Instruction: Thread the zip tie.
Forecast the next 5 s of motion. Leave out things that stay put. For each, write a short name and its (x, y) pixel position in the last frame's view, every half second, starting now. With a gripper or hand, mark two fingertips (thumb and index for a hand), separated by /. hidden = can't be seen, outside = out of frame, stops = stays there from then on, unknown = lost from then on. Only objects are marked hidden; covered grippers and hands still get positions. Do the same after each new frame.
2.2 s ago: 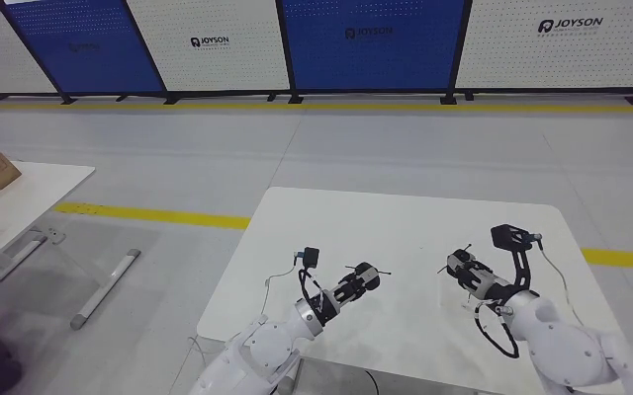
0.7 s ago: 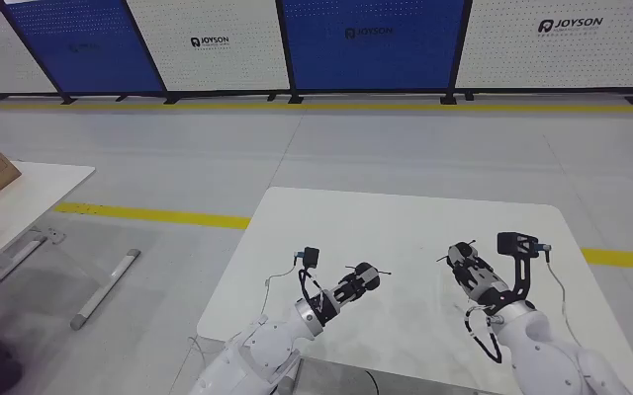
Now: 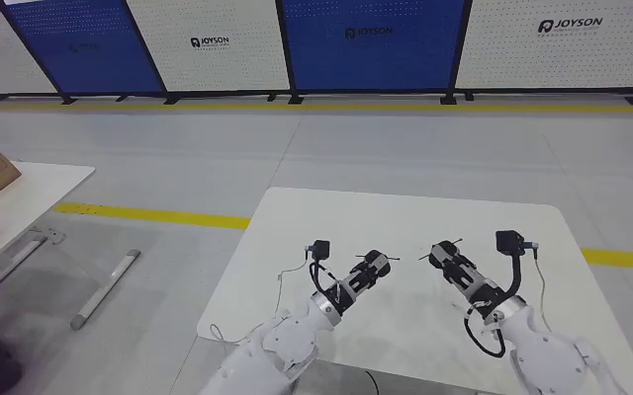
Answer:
black zip tie: (440, 249) (424, 251) stops
robot's right gripper: (431, 246)/(431, 246) (417, 247)/(418, 247) stops

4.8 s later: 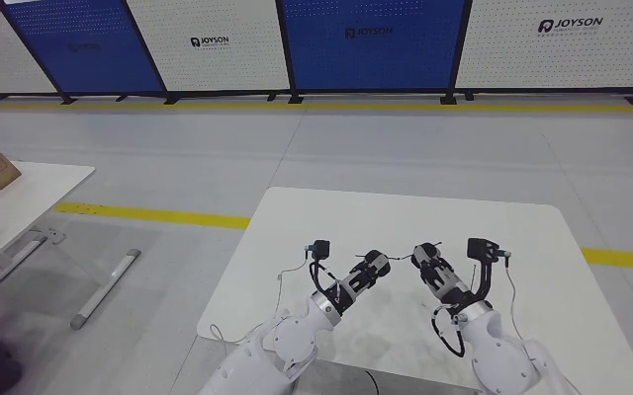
robot's right gripper: (414, 247)/(414, 247) (412, 247)/(412, 247) (409, 246)/(409, 246) (413, 246)/(413, 246) (414, 247)/(415, 247) (411, 247)/(412, 247) (413, 247)/(413, 247) (411, 247)/(411, 247) (412, 246)/(412, 246) (399, 249)/(400, 249) (400, 249)/(400, 249)

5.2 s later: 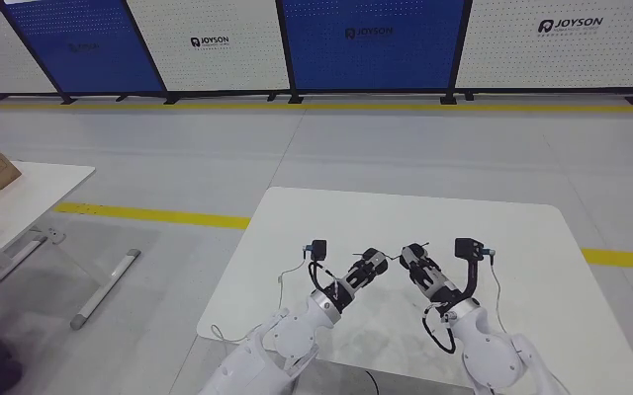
black zip tie: (373, 255) (374, 255) (375, 256) (377, 256) (379, 257) (379, 259) (379, 261) (378, 264) stops
robot's left gripper: (384, 252)/(384, 252) (391, 256)/(392, 256) (385, 252)/(386, 252) (384, 252)/(385, 252) (388, 254)/(388, 253) (391, 255)/(391, 255) (389, 260)/(396, 256) (390, 257)/(392, 256) (393, 258)/(394, 258) stops
robot's right gripper: (402, 248)/(402, 248) (402, 248)/(403, 248) (404, 252)/(404, 252) (401, 252)/(409, 254) (408, 253)/(408, 254) (403, 254)/(404, 254) (404, 256)/(404, 256) (404, 257)/(404, 258) (399, 259)/(399, 259) (397, 257)/(412, 260) (407, 260)/(407, 260)

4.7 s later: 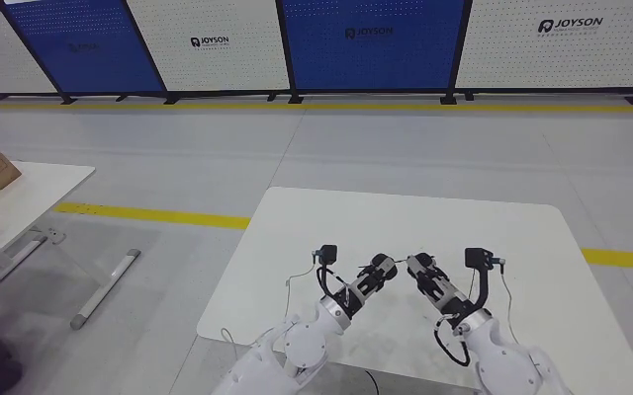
black zip tie: (412, 260) (409, 262) (412, 263) (411, 261) (411, 261) (412, 261) (412, 261) (408, 257) stops
robot's right gripper: (404, 257)/(412, 259) (404, 261)/(404, 261) (407, 259)/(407, 259) (405, 259)/(405, 259) (405, 260)/(405, 260) (407, 260)/(408, 260) (409, 259)/(409, 259) (402, 259)/(414, 261) (396, 267)/(428, 273) (401, 268)/(440, 275) (392, 269)/(429, 272)

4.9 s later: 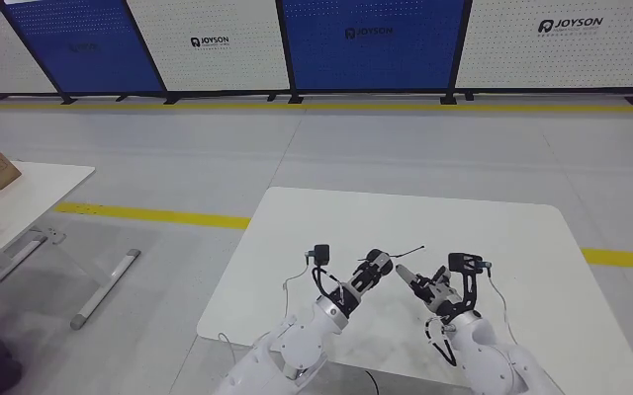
black zip tie: (379, 258) (382, 261) (385, 263) (387, 265) (388, 266) (388, 267) (388, 268) (390, 267) (392, 266) (390, 264) (382, 259)
black zip tie: (404, 255) (406, 258) (409, 261) (411, 264) (411, 265) (411, 266) (411, 267) (410, 267) (408, 267) (402, 266) (390, 262)
robot's left gripper: (388, 252)/(388, 252) (391, 257)/(391, 256) (393, 257)/(393, 257) (397, 261)/(397, 261) (396, 261)/(396, 261) (394, 260)/(394, 260) (396, 264)/(396, 263) (397, 263)/(397, 263) (402, 262)/(402, 261) stops
robot's right gripper: (396, 268)/(436, 273) (394, 267)/(413, 267) (396, 267)/(410, 267) (400, 266)/(405, 266) (401, 267)/(402, 267) (398, 269)/(399, 269) (395, 269)/(405, 269) (401, 269)/(402, 269) (397, 271)/(397, 271) stops

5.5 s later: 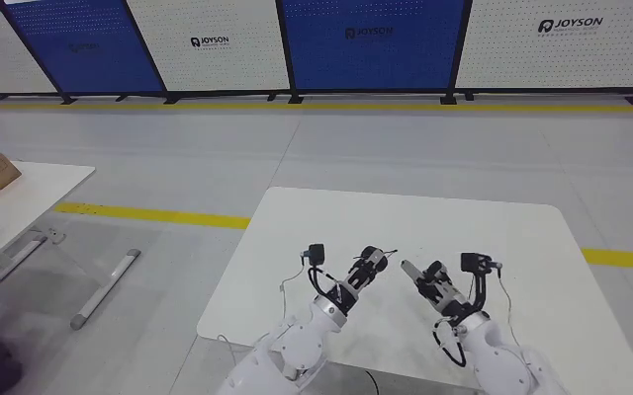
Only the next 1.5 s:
black zip tie: (375, 254) (362, 253) stops
black zip tie: (378, 258) (365, 256) stops
robot's left gripper: (382, 248)/(382, 248) (367, 246)/(368, 246) stops
robot's right gripper: (402, 263)/(427, 267) (461, 257)/(470, 272) (462, 256)/(470, 272) (530, 236)/(512, 266)

